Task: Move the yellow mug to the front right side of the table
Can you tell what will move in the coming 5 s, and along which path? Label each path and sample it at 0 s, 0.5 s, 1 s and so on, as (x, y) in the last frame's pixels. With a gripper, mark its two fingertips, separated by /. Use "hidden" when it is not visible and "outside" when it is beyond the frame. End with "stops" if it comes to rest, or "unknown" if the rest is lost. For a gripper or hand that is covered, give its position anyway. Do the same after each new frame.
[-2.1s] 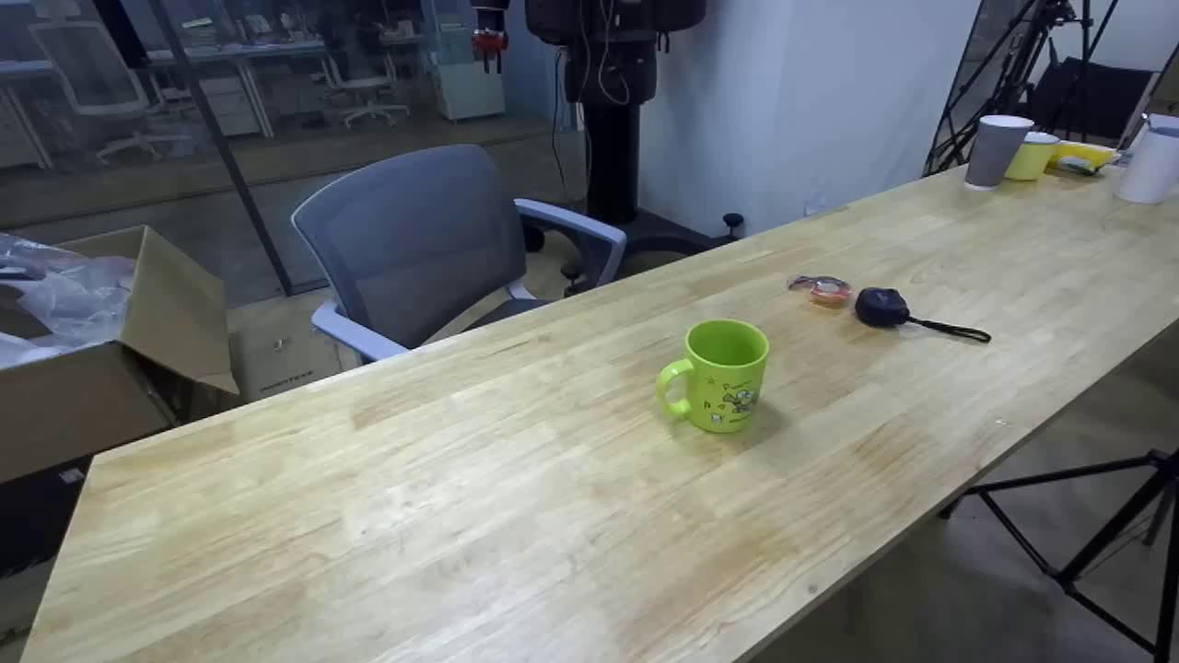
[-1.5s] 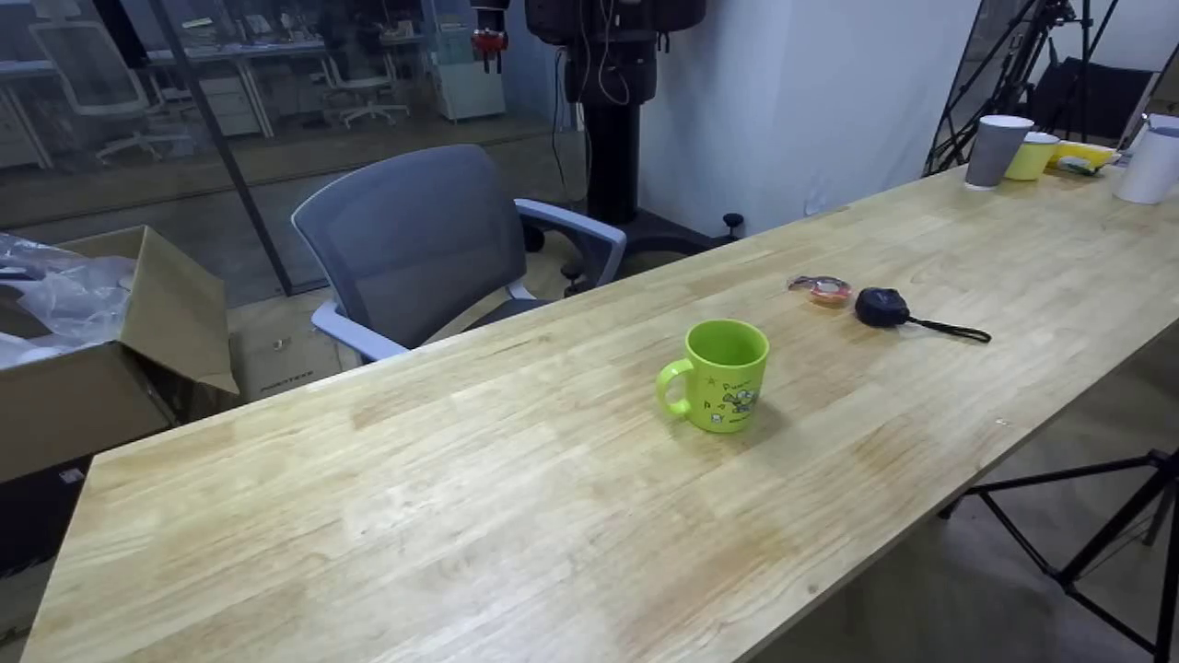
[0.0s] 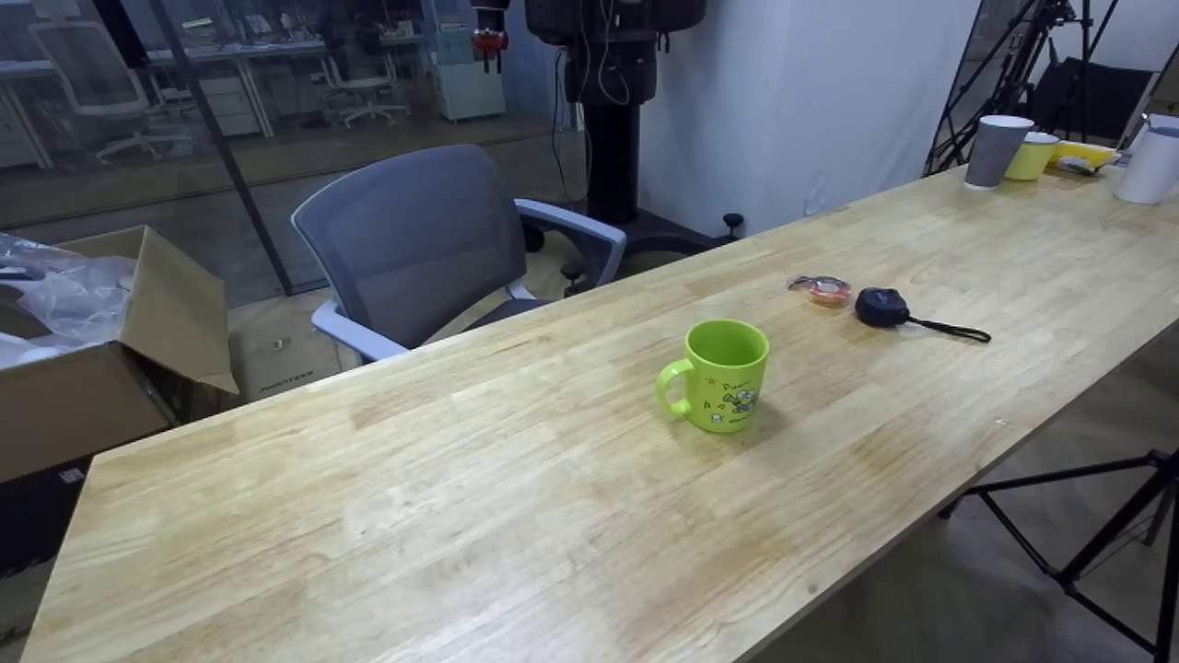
gripper: outside outside outside (776, 32)/(680, 27) (739, 104)/(657, 116) (768, 139)/(693, 152) (800, 174)/(728, 188) (812, 218)/(742, 235) (817, 230)/(747, 248) (818, 233)/(748, 251) (823, 282)/(756, 304)

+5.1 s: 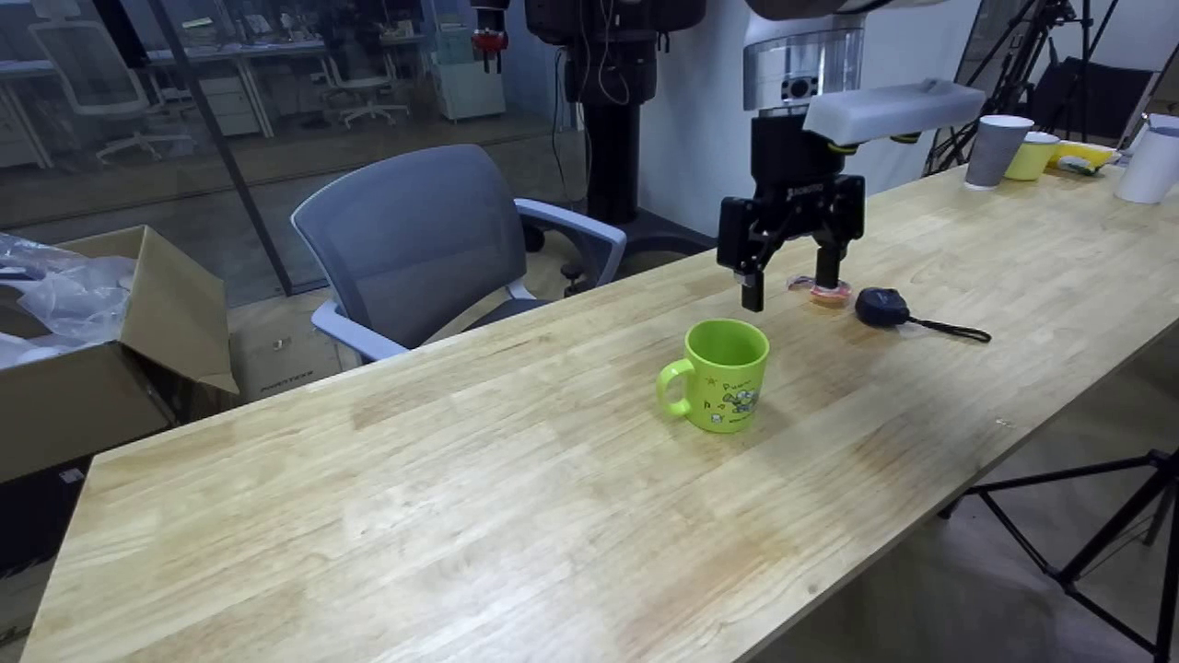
yellow-green mug: (720, 376) (720, 376) (720, 376) (720, 376) (720, 376) (724, 380) (715, 369) (692, 338) (682, 316) (718, 309) (777, 291)
gripper: (823, 288)/(756, 310) (814, 310)/(748, 331) (815, 311)/(749, 332) (799, 329)/(733, 352) (794, 356)/(738, 377) (779, 381)/(756, 391) (756, 373)/(749, 376) (725, 330)/(718, 333) (717, 314)/(710, 317) (756, 309)/(749, 312) (811, 293)/(804, 295)

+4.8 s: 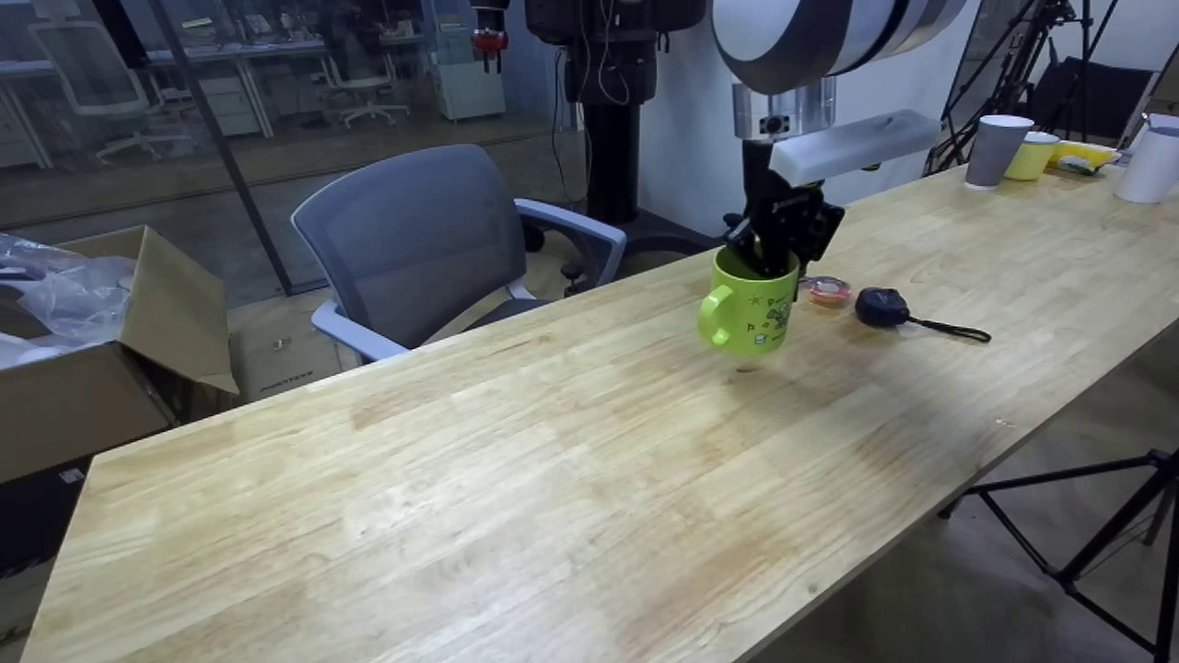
yellow-green mug: (750, 298) (819, 279) (896, 286) (930, 305) (942, 327) (954, 343) (976, 344) (989, 339) (984, 340) (979, 340) (975, 341)
gripper: (787, 300)/(780, 302) (856, 282)/(849, 284) (936, 289)/(929, 291) (972, 310)/(964, 311) (980, 334)/(972, 336) (988, 346)/(980, 348) (1014, 348)/(1007, 349) (1024, 341)/(1016, 343) (1014, 340)/(1007, 342) stops

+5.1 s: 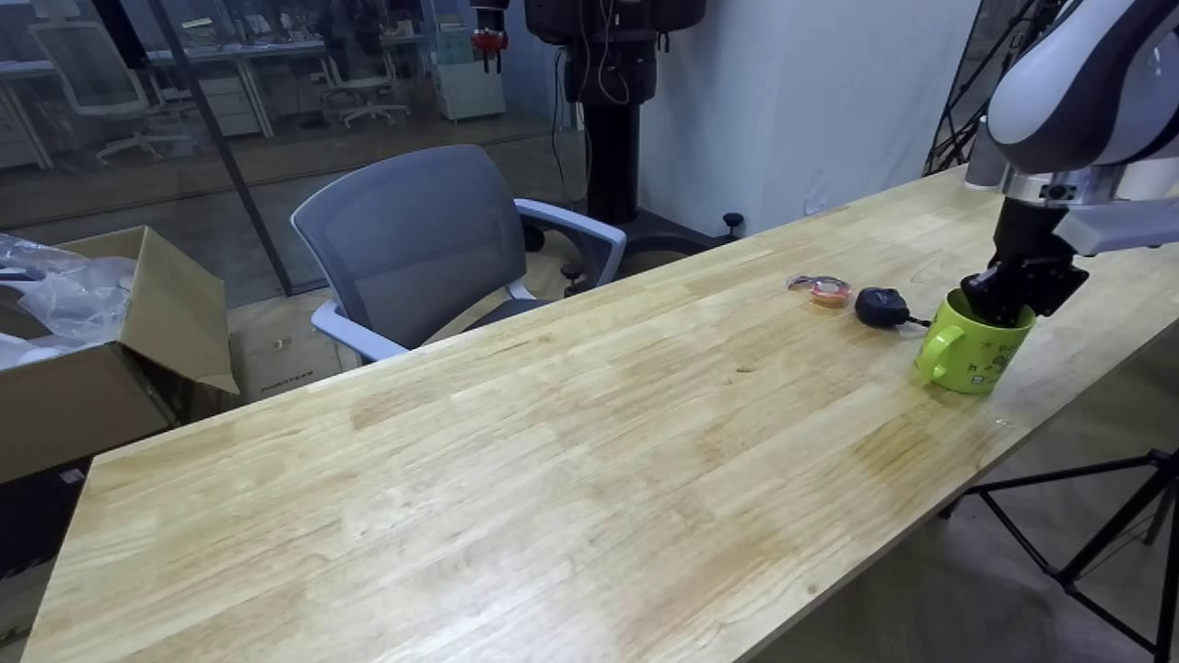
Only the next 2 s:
gripper: (1007, 345)/(999, 347) (1025, 340)/(982, 347) (1027, 282)/(959, 298) (1018, 174)/(945, 195) (1020, 153)/(945, 175)

